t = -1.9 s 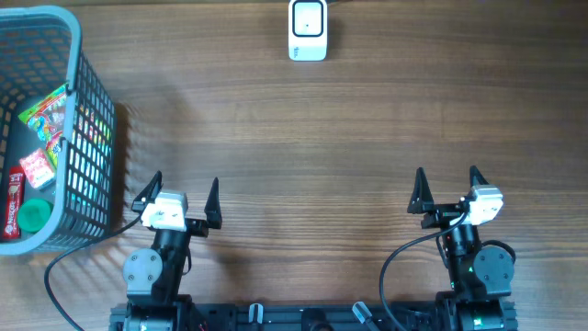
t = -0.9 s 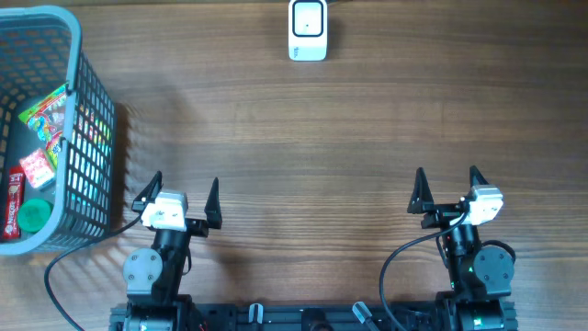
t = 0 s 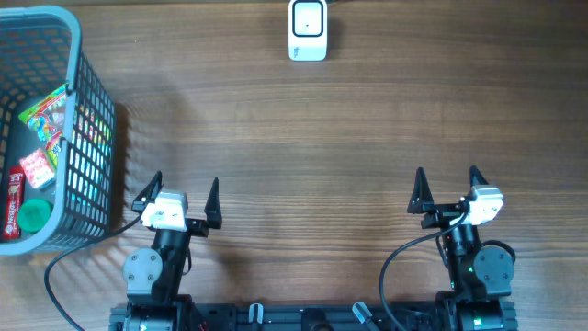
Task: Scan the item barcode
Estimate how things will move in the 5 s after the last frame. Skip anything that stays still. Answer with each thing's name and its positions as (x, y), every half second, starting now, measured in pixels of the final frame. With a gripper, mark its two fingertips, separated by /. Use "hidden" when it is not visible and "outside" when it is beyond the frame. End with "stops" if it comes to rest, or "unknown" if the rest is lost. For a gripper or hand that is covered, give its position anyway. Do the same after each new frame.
robot's left gripper: (164, 173)/(214, 180) (164, 173)/(214, 180) (164, 172)/(214, 179) (149, 159)/(203, 165) (178, 136)/(226, 141) (137, 113)/(188, 99) outside/(7, 104) outside (18, 228)/(20, 178) (33, 234)/(38, 186) (39, 236)/(45, 190)

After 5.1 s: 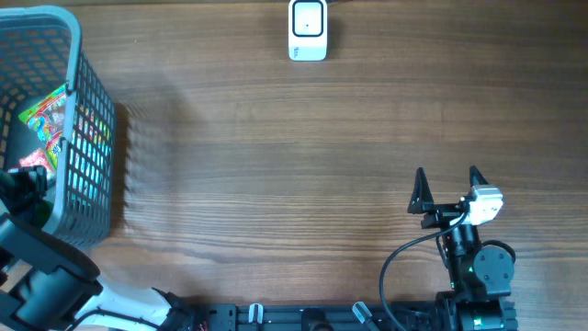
robot's left gripper: (40, 237)/(46, 192) (46, 239)/(52, 196) (46, 237)/(53, 201) (46, 243)/(55, 199) (50, 244)/(58, 200) (53, 242)/(60, 207) (12, 214)/(20, 171) (24, 231)/(36, 185) (39, 236)/(51, 192) (43, 226)/(50, 202) (25, 216)/(32, 190)

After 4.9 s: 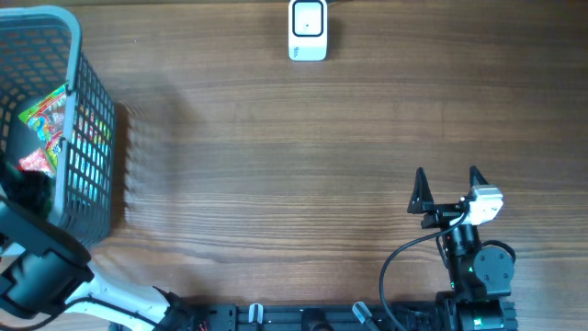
green-lidded jar: hidden hidden hidden (261, 131) (299, 181) hidden (279, 167) stops
robot's left gripper: (38, 226)/(47, 202) outside (100, 83)/(117, 55) (269, 132)/(295, 124) (290, 173)/(312, 182) (269, 156)/(298, 186) (245, 123)/(286, 154) (67, 117)/(129, 89) (14, 176)/(23, 125) (63, 200)/(74, 156) (80, 190)/(87, 172)

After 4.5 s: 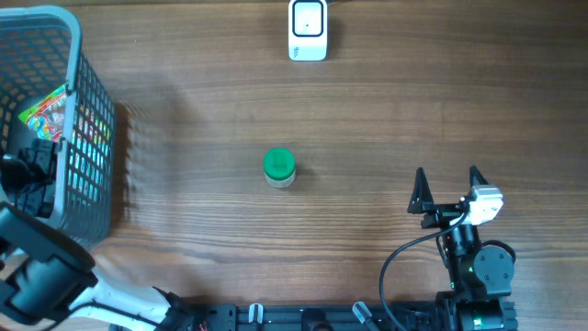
teal wipes packet: hidden hidden hidden hidden (263, 111) (348, 168) (350, 178) stops
robot's left gripper: (63, 200)/(74, 156) (80, 190)/(87, 172) (50, 178)/(50, 178) (39, 102)/(39, 102) (300, 113)/(301, 113) (337, 181)/(344, 179) (314, 159)/(360, 149) (235, 105)/(287, 91) (55, 104)/(106, 65) outside/(5, 120) (11, 194)/(28, 148)

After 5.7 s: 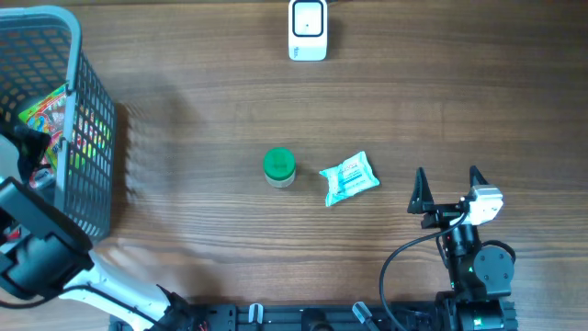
small pink tissue pack: (38, 169) hidden hidden (11, 94) hidden hidden hidden (235, 182) stops
robot's left gripper: (21, 191)/(41, 150) (43, 184)/(52, 168) (23, 179)/(32, 163) (44, 121)/(51, 100) (204, 143)/(220, 126) (236, 191)/(243, 177) (233, 198)/(247, 164) (170, 138)/(198, 94) outside/(5, 98) (36, 149)/(52, 104) (49, 144)/(69, 106)

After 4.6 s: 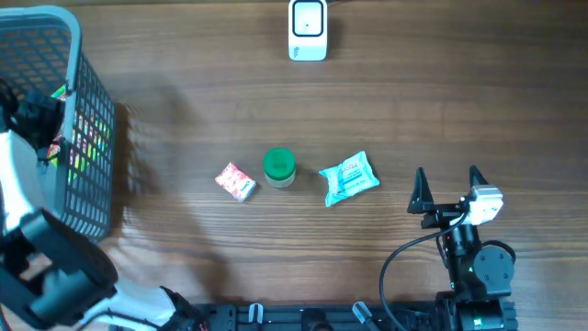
colourful Haribo candy bag: (64, 130) (64, 130) (64, 130) (32, 110) (17, 103) (36, 144) (63, 195) (63, 195) (61, 195) hidden hidden
robot's left gripper: (43, 152)/(60, 109) (51, 145)/(73, 108) (68, 137)/(68, 137) (10, 115)/(10, 115) outside (3, 92)/(3, 92) (8, 151)/(23, 98) (40, 206)/(49, 159) (69, 210)/(74, 187) (50, 187)/(50, 187) (5, 83)/(5, 82)

